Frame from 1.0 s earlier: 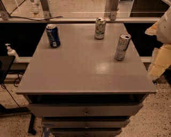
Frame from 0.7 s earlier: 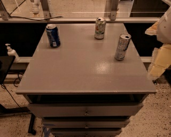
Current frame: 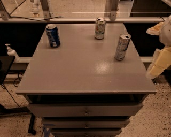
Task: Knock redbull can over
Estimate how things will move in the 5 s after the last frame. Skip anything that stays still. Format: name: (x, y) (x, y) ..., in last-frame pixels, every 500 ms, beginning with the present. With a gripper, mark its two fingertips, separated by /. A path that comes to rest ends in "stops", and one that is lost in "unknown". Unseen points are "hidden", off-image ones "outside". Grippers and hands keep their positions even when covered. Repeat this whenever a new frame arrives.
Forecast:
silver Red Bull can: (123, 47) (123, 47) (123, 47) (121, 46) (115, 44) (99, 39) (90, 41) stops
robot gripper with yellow fingers: (149, 76)/(147, 32) (146, 72)/(151, 33) (140, 67)/(151, 36) (124, 64)/(136, 38) (104, 63)/(117, 41) (98, 58)/(109, 36) (98, 58)/(109, 36) (98, 58)/(109, 36) (98, 58)/(107, 37) (98, 58)/(105, 40) (98, 58)/(102, 43)

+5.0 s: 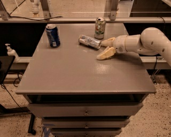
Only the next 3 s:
robot gripper with yellow fingers: (98, 58)/(102, 43) (98, 57)/(101, 45) (98, 57)/(101, 45) (98, 57)/(101, 45) (98, 57)/(101, 45) (98, 57)/(106, 40) (98, 57)/(110, 35)

